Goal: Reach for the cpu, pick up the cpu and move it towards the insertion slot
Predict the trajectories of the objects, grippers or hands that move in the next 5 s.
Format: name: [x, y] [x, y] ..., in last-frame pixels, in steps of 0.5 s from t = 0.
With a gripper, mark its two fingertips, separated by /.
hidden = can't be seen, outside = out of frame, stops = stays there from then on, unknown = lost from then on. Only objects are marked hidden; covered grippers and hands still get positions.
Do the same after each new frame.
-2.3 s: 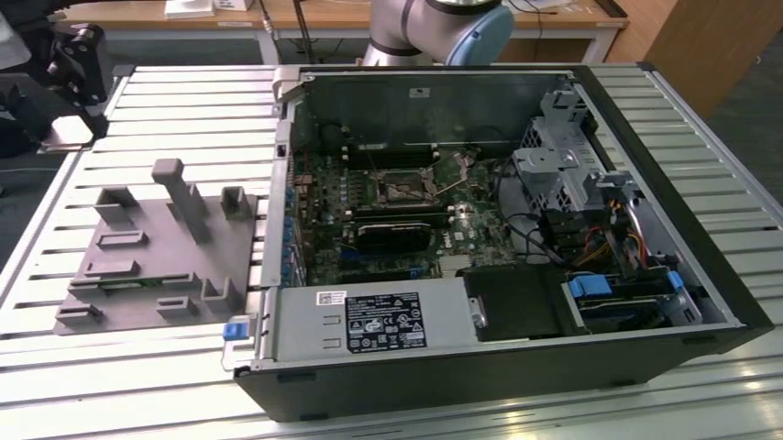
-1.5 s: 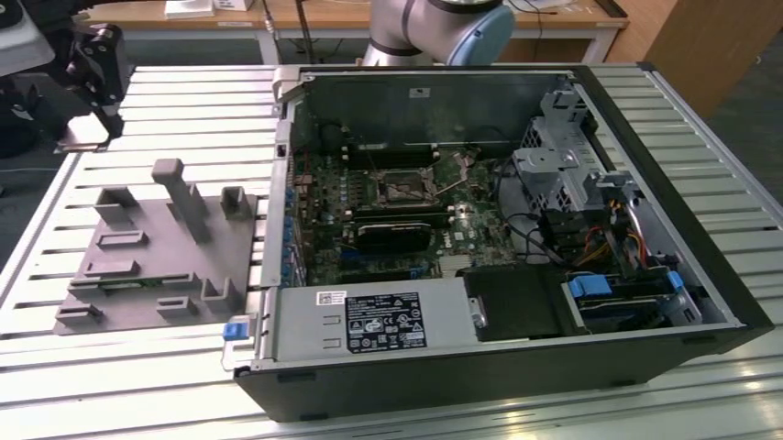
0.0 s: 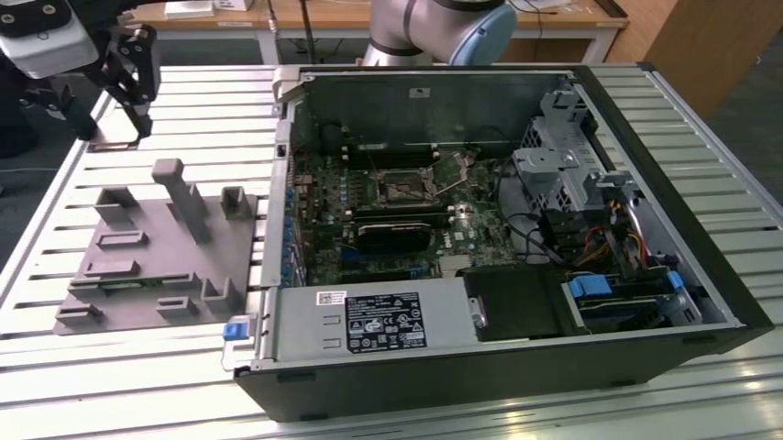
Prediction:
square silver CPU chip: [117, 131] [127, 131] [143, 130] [157, 130] [170, 130] [183, 130] [195, 130] [204, 129] [212, 128] [221, 128] [229, 128]
gripper: [144, 131]/[95, 134] [157, 131]/[108, 134] [171, 131]/[122, 133] [184, 130]/[136, 133] [197, 130]/[150, 133] [211, 130]/[163, 132] [221, 129]/[174, 132] [231, 129]/[184, 132] [239, 129]/[193, 131] [248, 129]/[201, 131] [256, 128]/[210, 131]

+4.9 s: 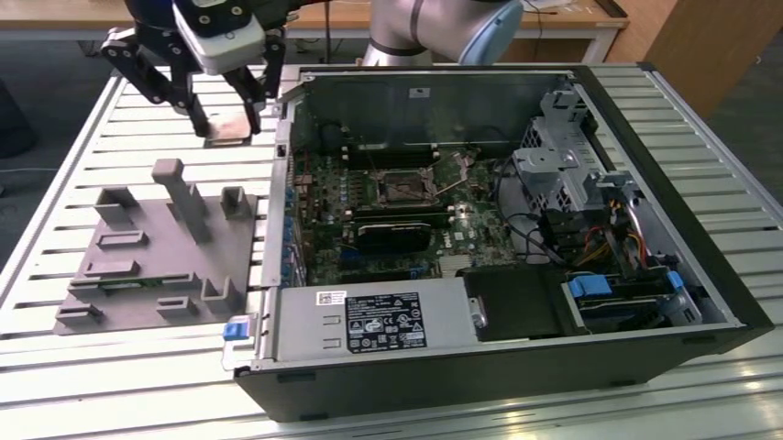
square silver CPU chip: [228, 128] [236, 127] [246, 127] [254, 127] [264, 126] [274, 125] [284, 125] [296, 123] [309, 121] [321, 120] [334, 118]
gripper: [254, 128]/[208, 131] [262, 128]/[216, 130] [270, 128]/[225, 130] [279, 127]/[234, 130] [288, 127]/[243, 129] [298, 127]/[253, 129] [309, 126]/[264, 128] [321, 125]/[277, 127] [332, 124]/[288, 126] [344, 122]/[301, 124] [356, 119]/[313, 121]

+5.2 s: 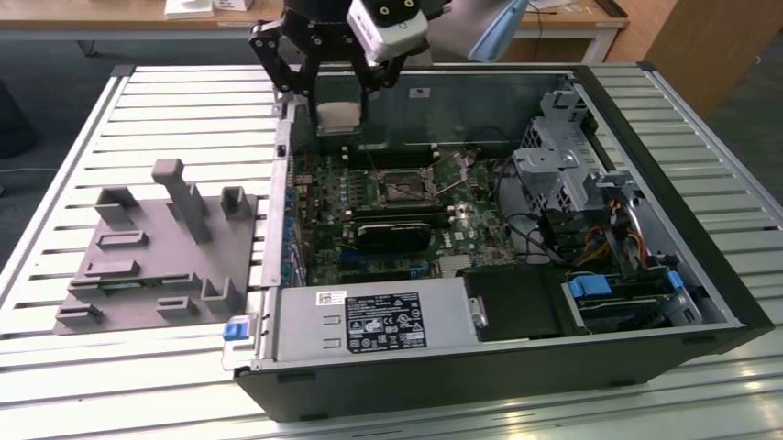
square silver CPU chip: [339, 117] [350, 114] [361, 110] [372, 106] [376, 105] [380, 103] [383, 102] [389, 100] [396, 98] [405, 97] [414, 96]
gripper: [360, 118]/[318, 120] [372, 115]/[330, 117] [382, 110]/[341, 112] [392, 106]/[352, 108] [400, 106]/[360, 108] [403, 107]/[364, 108] [403, 104]/[365, 105] [406, 100]/[369, 102] [414, 99]/[377, 99] [423, 98]/[386, 99] [432, 97]/[396, 98]

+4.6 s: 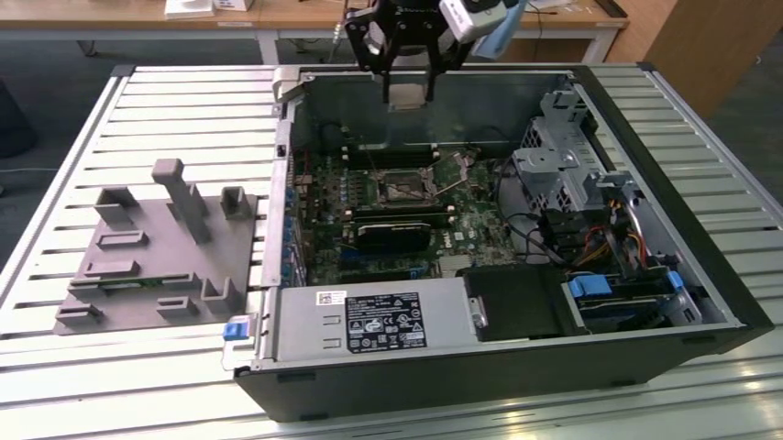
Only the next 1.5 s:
square silver CPU chip: [407, 97] [416, 95] [424, 95] [429, 94]
gripper: [425, 98]/[388, 98] [434, 97]/[398, 98] [443, 96]/[406, 97] [449, 96]/[413, 96]

